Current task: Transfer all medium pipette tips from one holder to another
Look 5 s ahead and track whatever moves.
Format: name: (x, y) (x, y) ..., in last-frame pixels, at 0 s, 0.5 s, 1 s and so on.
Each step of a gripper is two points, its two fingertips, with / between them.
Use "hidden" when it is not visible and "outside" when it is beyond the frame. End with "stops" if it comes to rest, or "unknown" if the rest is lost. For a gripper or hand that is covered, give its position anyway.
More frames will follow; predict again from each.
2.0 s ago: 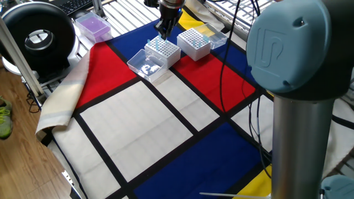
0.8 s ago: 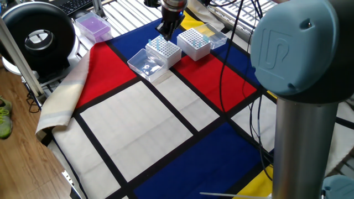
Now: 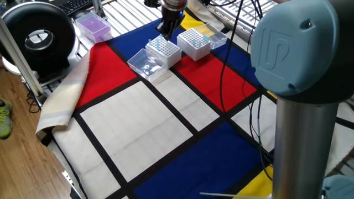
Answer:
light blue pipette tip: (167, 43) (167, 43) (184, 26) (192, 23) (192, 23) (201, 27) (201, 27) (201, 27) (201, 29) (200, 31) (199, 36)
gripper: (167, 39)/(167, 39) (169, 31)/(169, 31) (170, 24)/(170, 24) (176, 19)/(176, 18) (190, 17)/(190, 17) (198, 20)/(198, 20) (200, 23)/(200, 22) (200, 24)/(201, 24) (200, 25)/(200, 25) (198, 28)/(200, 27) (198, 31)/(201, 28)

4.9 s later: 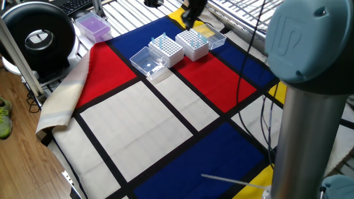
gripper: (187, 31)/(191, 28) (172, 32)/(176, 29) (159, 35)/(164, 33) (153, 39)/(158, 37) (152, 41)/(157, 39) (153, 42)/(158, 40) (155, 44)/(160, 41) (157, 44)/(161, 42) stops

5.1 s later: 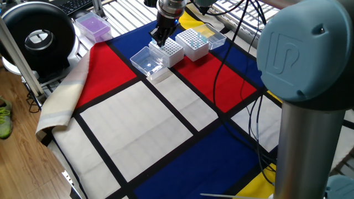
light blue pipette tip: (161, 45) (161, 45) (161, 45) (161, 45) (165, 44) (165, 44) (165, 33) (166, 30) stops
gripper: (158, 46)/(162, 44) (161, 46)/(163, 45) (162, 45)/(162, 45) (163, 42)/(163, 41) (162, 35)/(163, 35) (163, 29)/(164, 28) (168, 23)/(169, 23) (182, 20)/(183, 20) (193, 20)/(193, 20) (198, 22)/(198, 21) (198, 22)/(198, 22)

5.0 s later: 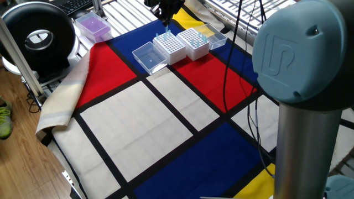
light blue pipette tip: (166, 30) (200, 27) (200, 27) (199, 28) (195, 33) stops
gripper: (198, 22)/(199, 22) (198, 22)/(198, 22) (197, 23)/(197, 23) (195, 24)/(195, 24) (195, 29)/(198, 26) (193, 30)/(196, 27) (184, 32)/(188, 28) (175, 33)/(179, 30) (169, 33)/(173, 29) (166, 33)/(170, 29) (166, 35)/(170, 31)

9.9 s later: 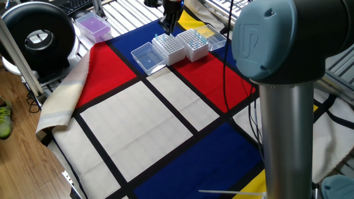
light blue pipette tip: (169, 35) (169, 36) (169, 35) (169, 34) (169, 32) (171, 28) (173, 25) (173, 24) (180, 29) (186, 34) (189, 35)
gripper: (166, 35)/(170, 32) (166, 36)/(170, 33) (167, 35)/(169, 34) (167, 33)/(168, 33) (168, 27)/(169, 27) (170, 22)/(171, 21) (172, 18)/(172, 18) (177, 22)/(178, 21) (181, 26)/(182, 26) (185, 28)/(185, 28) (187, 30)/(187, 30)

